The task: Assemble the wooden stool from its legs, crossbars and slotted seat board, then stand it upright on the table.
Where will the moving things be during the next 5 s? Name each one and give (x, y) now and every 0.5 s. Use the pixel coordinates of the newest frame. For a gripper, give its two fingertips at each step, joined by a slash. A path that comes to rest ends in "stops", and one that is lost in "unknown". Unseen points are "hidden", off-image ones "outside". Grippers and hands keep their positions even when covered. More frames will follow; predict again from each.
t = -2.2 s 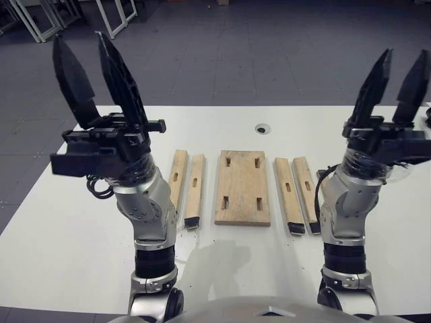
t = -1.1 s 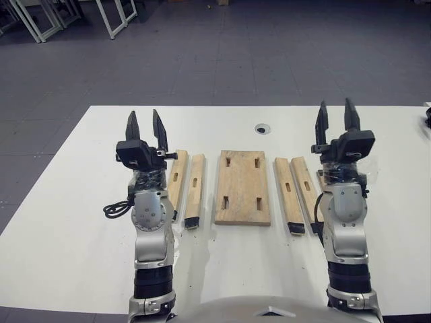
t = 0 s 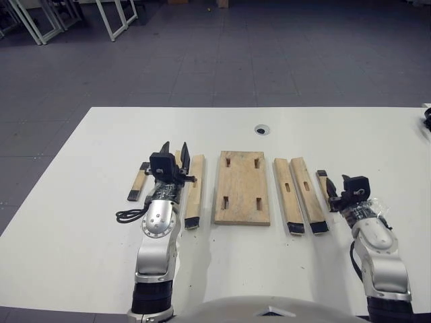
short wooden crossbar: (328, 190) (326, 189) (332, 151) (284, 137) (246, 133) (244, 141) (241, 151) (237, 151) (196, 155) (169, 158) (167, 160)
left gripper: (168, 141)/(185, 142) (168, 146)/(184, 147) (177, 143)/(191, 141) (205, 136)/(214, 134) (226, 131)/(231, 129) (223, 129)/(232, 126) (214, 127)/(227, 127) (209, 128)/(221, 130) (177, 133)/(187, 136) (157, 138)/(166, 142) (156, 142)/(164, 145)
right gripper: (327, 178)/(342, 175) (324, 198)/(337, 197) (330, 166)/(343, 163) (290, 155)/(300, 146) (258, 152)/(267, 140) (253, 157)/(262, 145) (250, 166)/(258, 153) (250, 169)/(261, 151) (265, 180)/(278, 163) (275, 186)/(289, 171) (277, 185)/(291, 170)

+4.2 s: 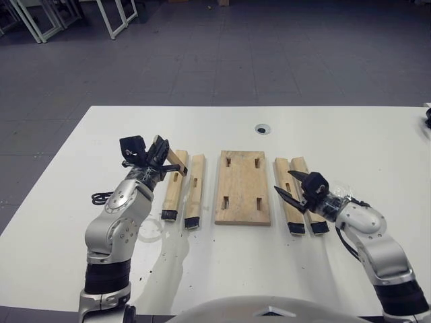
short wooden crossbar: (171, 157) (168, 159) (165, 161) (164, 160) (164, 159) (164, 159) (164, 159) (164, 159) (161, 143) (188, 109) (221, 98)
slotted wooden leg: (175, 186) (174, 186) (173, 186) (172, 184) (173, 182) (173, 182) (173, 182) (173, 182) (176, 167) (216, 133) (254, 125)
left gripper: (158, 136)/(167, 140) (157, 140)/(165, 143) (155, 143)/(163, 147) (128, 83)/(139, 84) (137, 84)/(147, 83) (154, 120)/(167, 120) (154, 143)/(172, 143) (157, 183)/(176, 182) (162, 184)/(180, 182) (192, 160)/(204, 159) (219, 156)/(229, 158)
right gripper: (274, 186)/(288, 171) (276, 186)/(290, 170) (278, 185)/(291, 170) (277, 184)/(291, 169) (272, 183)/(286, 169) (270, 184)/(284, 170) (271, 186)/(285, 172) (272, 186)/(286, 172) (267, 175)/(285, 163) (259, 167)/(271, 162) (248, 150)/(255, 148)

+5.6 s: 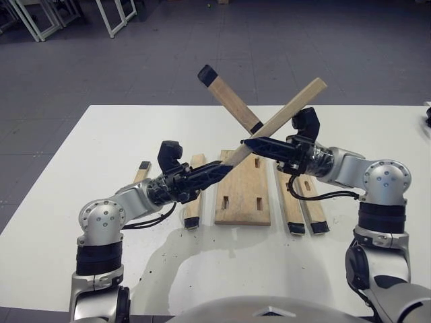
short wooden crossbar: (231, 100) (240, 104) (264, 108) (264, 119) (247, 132) (240, 136) (245, 134) (250, 132) stops
slotted wooden leg: (267, 131) (273, 135) (295, 132) (294, 136) (276, 141) (267, 142) (273, 141) (278, 140) stops
slotted wooden leg: (195, 191) (195, 191) (195, 191) (190, 190) (182, 189) stops
slotted wooden seat board: (242, 188) (242, 188) (241, 188) (231, 194) (219, 198) (224, 195) (228, 194) stops
left gripper: (222, 161)/(233, 166) (205, 132)/(207, 135) (207, 175)/(219, 182) (200, 193)/(212, 204) (189, 190)/(197, 202) (194, 185)/(203, 196) (197, 181)/(206, 194) (200, 178)/(209, 192) (196, 177)/(208, 191) (192, 177)/(205, 190) (187, 176)/(202, 190)
right gripper: (243, 142)/(241, 141) (253, 145)/(251, 144) (269, 144)/(272, 142) (268, 151)/(275, 148) (256, 159)/(264, 154) (254, 160)/(263, 153) (267, 158)/(275, 151) (279, 157)/(287, 148) (292, 149)/(303, 142) (305, 139)/(321, 134) (317, 130)/(338, 127)

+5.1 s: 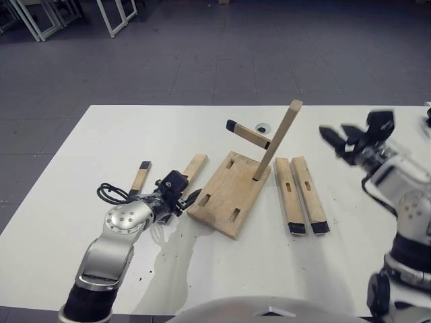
slotted wooden leg: (277, 141) (278, 139) (278, 137) (278, 129) (277, 121) (277, 119) (277, 119) (277, 119) (277, 119) (277, 119) (271, 126)
slotted wooden leg: (182, 189) (189, 192) (195, 195) stops
slotted wooden seat board: (230, 194) (234, 196) (238, 197) (255, 194) (270, 190) (273, 188) (273, 188) (273, 188) (273, 188) (273, 188) (271, 197)
slotted wooden leg: (290, 196) (290, 196) (290, 196) (296, 193) (307, 189) stops
slotted wooden leg: (309, 195) (319, 179) (328, 163) (322, 86) (277, 65) (236, 109) (218, 135) (201, 138) (179, 129) (195, 137) (207, 150)
left gripper: (187, 176)/(201, 190) (191, 187)/(204, 200) (195, 198)/(206, 210) (223, 200)/(232, 214) (240, 187)/(250, 202) (230, 153)/(239, 159) (230, 141)/(238, 141) (218, 137)/(226, 138) (196, 129)/(203, 130) (207, 137)/(218, 143) (218, 148)/(227, 156)
right gripper: (320, 128)/(341, 125) (322, 150)/(342, 149) (324, 173)/(342, 172) (316, 113)/(336, 113) (282, 102)/(299, 99) (261, 150)/(271, 140) (253, 176)/(259, 161) (257, 183)/(262, 167) (266, 184)/(271, 167) (267, 205)/(274, 186) (270, 215)/(273, 194)

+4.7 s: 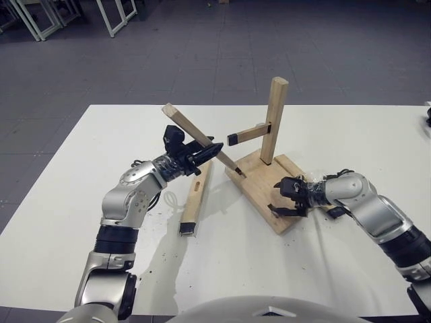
short wooden crossbar: (249, 135) (246, 145) stops
short wooden crossbar: hidden (139, 181) hidden hidden hidden hidden hidden hidden hidden (139, 181) (135, 152)
slotted wooden leg: (274, 121) (269, 130) (269, 131) (269, 133) (269, 134) (271, 135) (271, 133) stops
slotted wooden seat board: (272, 191) (271, 201) (269, 203) (268, 204) stops
slotted wooden leg: (203, 140) (209, 156) (213, 155) (216, 155) (219, 154) (220, 156) (220, 154) (219, 153) stops
left gripper: (214, 137)/(224, 144) (221, 155)/(230, 164) (224, 155)/(232, 164) (227, 155)/(234, 165) (230, 155)/(236, 166) (231, 157)/(238, 168) (231, 155)/(238, 166) (193, 166)/(203, 173) (154, 176)/(168, 180) (130, 187)/(144, 188) (126, 167)/(137, 167)
right gripper: (269, 207)/(273, 187) (271, 220)/(273, 198) (257, 194)/(259, 173) (244, 167)/(245, 149) (230, 141)/(230, 124) (236, 146)/(236, 142) (238, 97)/(239, 94) (260, 129)/(260, 125) (282, 161)/(282, 157) (294, 179)/(294, 176) (282, 168)/(286, 163)

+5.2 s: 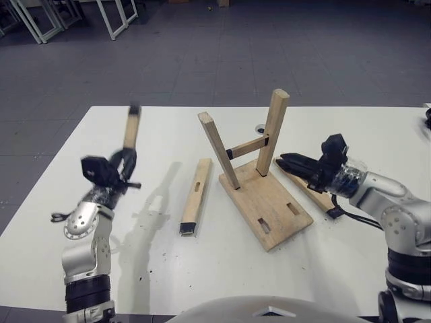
short wooden crossbar: (131, 132) (223, 44) (239, 60) (294, 16) (311, 102) (312, 159) (318, 164) (330, 162) (335, 161) stops
slotted wooden leg: (309, 186) (309, 186) (309, 186) (309, 186) (309, 186) (310, 187) (316, 187) (326, 187) (331, 187) stops
left gripper: (123, 150)/(135, 150) (191, 73)/(212, 87) (207, 85)/(223, 100) (188, 98)/(210, 117) (182, 104)/(205, 124) (181, 107)/(205, 126) (180, 109)/(204, 126) (178, 111)/(202, 127) (172, 113)/(196, 128) (164, 117)/(189, 130) (165, 130)/(190, 141)
right gripper: (275, 161)/(281, 155) (259, 40)/(261, 31) (252, 28)/(263, 24) (309, 5)/(322, 4) (312, 92)/(322, 86) (306, 146)/(314, 138) (313, 125)/(323, 118) (327, 79)/(339, 74) (337, 61)/(351, 59) (343, 78)/(357, 76) (333, 156)/(355, 151)

